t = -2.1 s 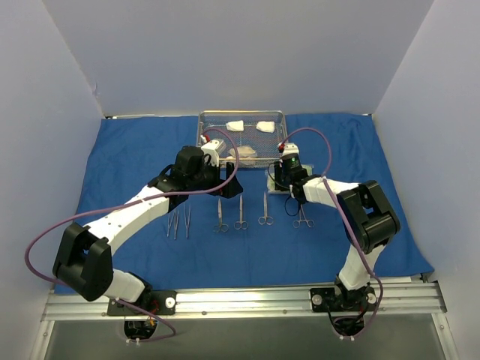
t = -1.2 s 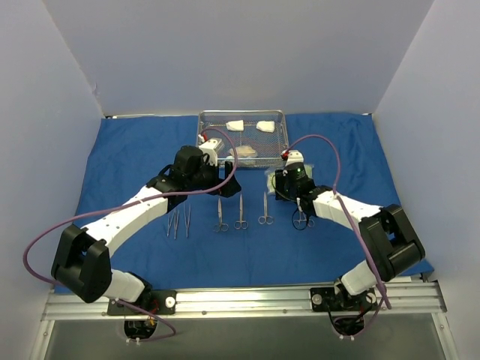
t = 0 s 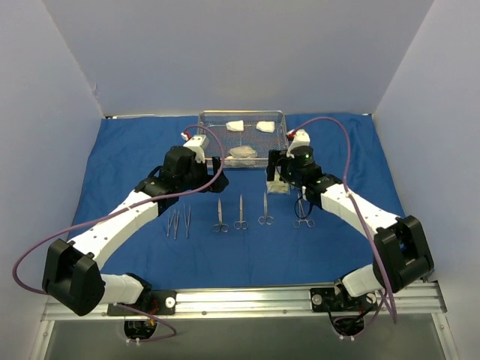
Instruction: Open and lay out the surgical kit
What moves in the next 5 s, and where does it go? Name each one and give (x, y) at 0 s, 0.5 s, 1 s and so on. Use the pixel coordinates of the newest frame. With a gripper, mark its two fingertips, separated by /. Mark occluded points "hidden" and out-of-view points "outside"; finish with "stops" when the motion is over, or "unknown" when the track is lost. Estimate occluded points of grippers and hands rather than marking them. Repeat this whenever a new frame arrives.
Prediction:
clear packet with beige printed contents: (242, 152) (243, 152) (243, 152) (244, 151) (245, 148) (246, 145) (237, 165) (226, 182) (218, 180) (205, 183) (198, 185)
robot's left gripper: (206, 179)/(228, 181) (183, 167)/(203, 159) (179, 172)/(200, 163) (178, 174)/(199, 166) (179, 174)/(200, 166) (181, 173)/(201, 164) (182, 184)/(201, 174) (201, 183)/(217, 176) (216, 175)/(217, 175) (196, 177)/(197, 176) (194, 187)/(195, 187)
robot's right gripper: (269, 170)/(291, 168) (246, 137)/(268, 135) (240, 152)/(260, 154) (247, 150)/(249, 150) (251, 146)/(251, 146) (250, 131)/(250, 131) (240, 174)/(240, 174) (229, 177)/(229, 177) (225, 177)/(228, 176) (208, 205)/(220, 183) (197, 203)/(205, 186)

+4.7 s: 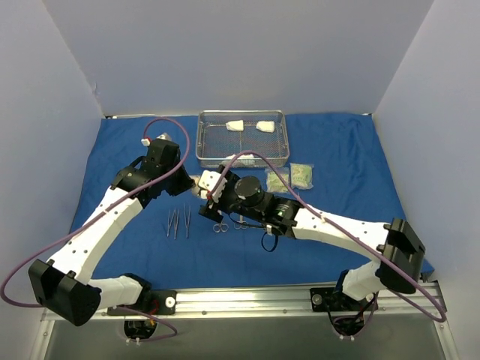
clear packet with beige printed contents: (199, 185) (197, 185) (225, 180) (248, 173) hidden hidden hidden (248, 181) stops
robot's left gripper: (194, 184)/(195, 184) (192, 188)/(196, 185) (180, 188)/(202, 173) (178, 187)/(201, 173) (173, 185)/(195, 171) (173, 187)/(195, 173) (173, 187)/(195, 173) (174, 187)/(196, 173) (204, 190)/(223, 177) (226, 186)/(239, 177) (233, 181)/(244, 175)
robot's right gripper: (203, 204)/(213, 182) (200, 191)/(201, 188) (239, 190)/(239, 190) (243, 179)/(245, 180) (232, 171)/(235, 173) (235, 174)/(239, 177) (239, 179)/(250, 186) (234, 188)/(251, 194) (261, 176)/(273, 177) (254, 177)/(263, 176) (250, 181)/(258, 179)

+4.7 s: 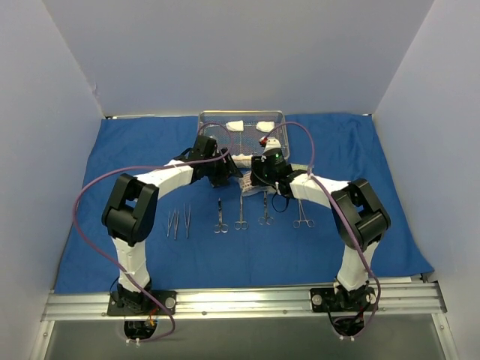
folded white gauze pad: (265, 127) (265, 127) (265, 127) (265, 127) (265, 127) (265, 127) hidden hidden (257, 132) (234, 150) (205, 181)
robot's left gripper: (230, 182)/(242, 174) (235, 182)/(245, 176) (235, 178)/(245, 173) (228, 177)/(247, 169) (190, 142)/(209, 130) (186, 146)/(205, 135) (187, 153)/(205, 142) (186, 155)/(204, 144) (198, 158)/(214, 145) (210, 167)/(227, 157) (180, 203)/(199, 190)
robot's right gripper: (253, 178)/(262, 177) (249, 182)/(258, 181) (248, 185)/(257, 185) (256, 168)/(273, 167) (248, 124)/(268, 119) (251, 125)/(268, 119) (257, 128)/(266, 125) (262, 124)/(262, 124) (259, 130)/(259, 130) (240, 145)/(240, 145) (210, 175)/(210, 175)

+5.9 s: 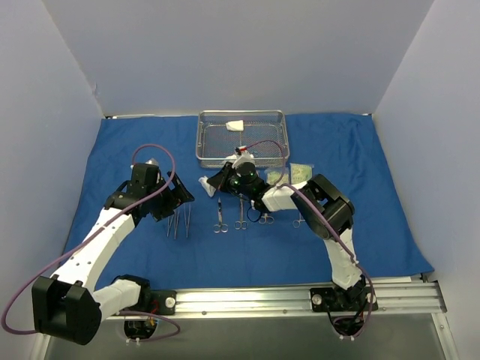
folded white gauze pad: (207, 186) (212, 187) (220, 185) stops
robot's left gripper: (174, 212)/(194, 198) (177, 210)/(197, 197) (180, 207)/(199, 193) (181, 206)/(200, 193) (180, 206)/(200, 193) (181, 201)/(200, 189) (189, 188)/(208, 176) (202, 184)/(212, 177) (211, 182)/(218, 178) (213, 184)/(220, 180) (206, 183)/(224, 173)
robot's right gripper: (208, 182)/(208, 182) (211, 183)/(211, 183) (226, 182)/(226, 182) (225, 178)/(225, 178) (225, 177)/(227, 177) (219, 172)/(229, 169) (230, 145)/(253, 142) (241, 133)/(263, 130) (231, 128)/(250, 126) (232, 122)/(251, 122) (233, 117)/(248, 118)

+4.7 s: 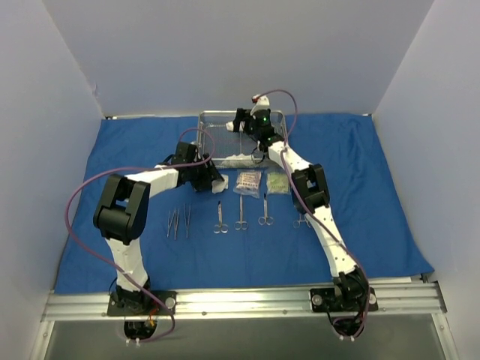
folded white gauze pad: (235, 126) (235, 126) (235, 126) (233, 126) (229, 127) (230, 125) (234, 118) (230, 174) (225, 204) (226, 208) (226, 208)
robot's left gripper: (212, 187)/(224, 179) (203, 175)/(221, 166) (194, 174)/(213, 163) (193, 178)/(211, 167) (190, 181)/(208, 169) (187, 175)/(205, 164) (183, 166)/(201, 158) (193, 174)/(211, 176) (208, 196)/(226, 205) (212, 204)/(227, 212) (218, 204)/(227, 210)
robot's right gripper: (233, 121)/(251, 121) (233, 120)/(247, 122) (232, 120)/(243, 123) (233, 121)/(241, 124) (232, 126)/(232, 126) (235, 122)/(235, 122) (234, 112)/(234, 112) (228, 168)/(228, 168) (223, 201)/(223, 201) stops

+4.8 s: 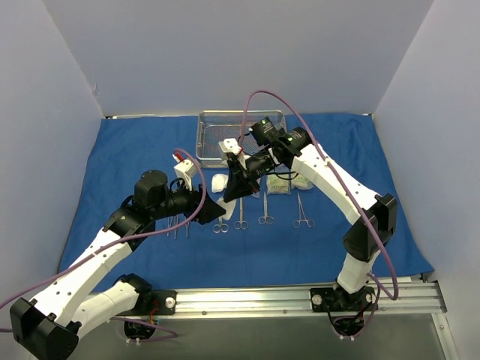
folded white gauze pad: (227, 208) (226, 209) (215, 202) (198, 188) (200, 178) (199, 185) stops
robot's left gripper: (214, 203)/(226, 211) (223, 207)/(225, 209) (214, 202)/(216, 203) (198, 189)/(199, 189) (200, 178)/(201, 178) (192, 187)/(203, 185) (180, 181)/(199, 176) (181, 172)/(201, 167) (182, 172)/(202, 167) (179, 173)/(200, 168) (177, 171)/(199, 166)
robot's right gripper: (224, 201)/(224, 201) (224, 202)/(224, 202) (230, 171)/(244, 151) (260, 141)/(283, 135) (263, 144)/(286, 138) (259, 132)/(282, 123) (238, 143)/(260, 135) (245, 146)/(256, 144) (245, 152)/(252, 151) (246, 156)/(252, 155) (249, 155)/(249, 155)

